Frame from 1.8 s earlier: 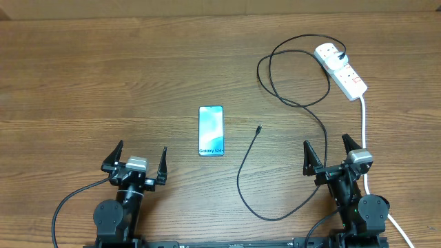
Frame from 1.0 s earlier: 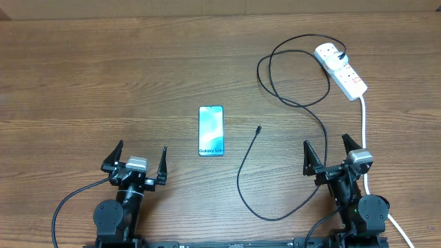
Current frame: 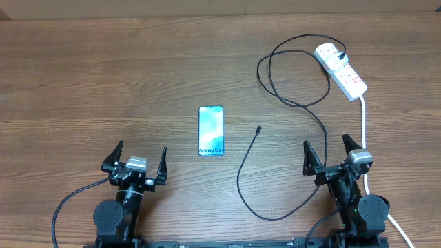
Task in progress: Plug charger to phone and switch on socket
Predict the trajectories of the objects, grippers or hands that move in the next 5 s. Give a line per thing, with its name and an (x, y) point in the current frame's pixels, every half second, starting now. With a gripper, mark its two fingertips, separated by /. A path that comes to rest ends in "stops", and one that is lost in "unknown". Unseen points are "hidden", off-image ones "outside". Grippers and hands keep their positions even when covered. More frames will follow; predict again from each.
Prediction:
robot's left gripper: (125, 142)/(162, 149) (143, 136)/(180, 154) (120, 142)/(170, 160) (137, 87)/(179, 121) (148, 93)/(188, 104) (192, 106)/(228, 113) (177, 125)/(217, 122) (180, 118)/(219, 116) (188, 109)/(225, 107) (192, 111)/(227, 110) (195, 114)/(228, 116)

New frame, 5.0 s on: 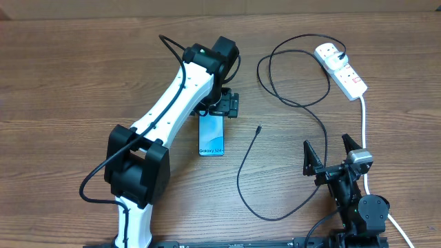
robot's left gripper: (195, 114)/(228, 116) (187, 117)/(221, 115) (191, 117)/(223, 114) (195, 119)/(227, 117) (193, 118)/(225, 117) (194, 122)/(225, 119) (193, 127)/(223, 124) stops

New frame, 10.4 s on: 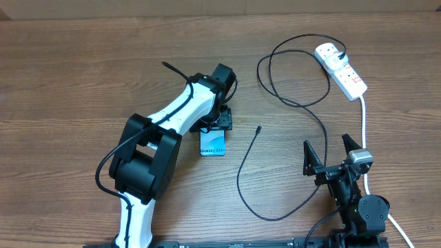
robot's left gripper: (199, 130)/(222, 129) (198, 130)/(221, 129) (197, 132)/(220, 130) (193, 133)/(215, 131) (192, 133)/(216, 130) (194, 129)/(218, 126) (195, 119)/(219, 116) (190, 126)/(220, 123) (190, 130)/(220, 128) (193, 131)/(225, 131) (195, 132)/(227, 132)

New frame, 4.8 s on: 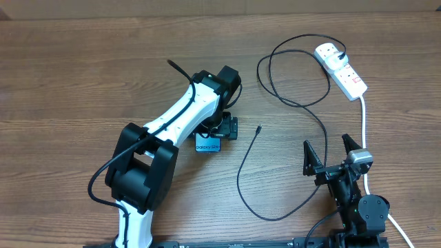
blue-screen smartphone: (207, 127) (207, 127) (207, 127) (207, 127) (206, 127) (204, 129) (206, 129) (217, 127) (228, 118) (222, 95) (210, 79)
robot's left gripper: (195, 138)/(227, 139) (192, 133)/(222, 132) (193, 130)/(223, 128) (190, 130)/(218, 127) (193, 129)/(215, 127) (191, 132)/(213, 130) (194, 127)/(216, 125) (205, 131)/(228, 127) (220, 127)/(239, 117) (221, 99)/(228, 79) (209, 90)/(210, 65)

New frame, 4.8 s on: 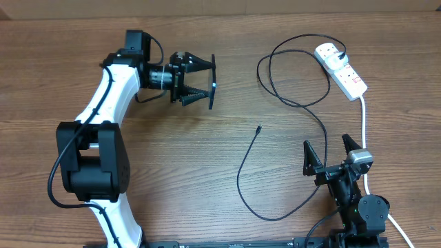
blue-screen smartphone: (212, 81) (208, 77) (201, 74) (200, 73) (200, 73) (208, 79) (214, 84) (216, 87) (218, 90) (221, 91) (221, 92)
robot's left gripper: (211, 92)/(214, 68) (208, 88)/(208, 62) (201, 85)/(200, 59) (201, 84)/(200, 58) (201, 84)/(200, 58) (202, 86)/(203, 62) (213, 93)/(218, 69) (215, 96)/(220, 72) (216, 97)/(222, 74) (219, 99)/(226, 76) (220, 99)/(227, 76)
robot's right gripper: (307, 142)/(343, 136) (307, 142)/(343, 136) (294, 150)/(323, 136) (301, 156)/(327, 132) (291, 112)/(318, 104) (237, 113)/(270, 105) (212, 94)/(241, 91) (214, 95)/(237, 94) (219, 93)/(237, 93) stops

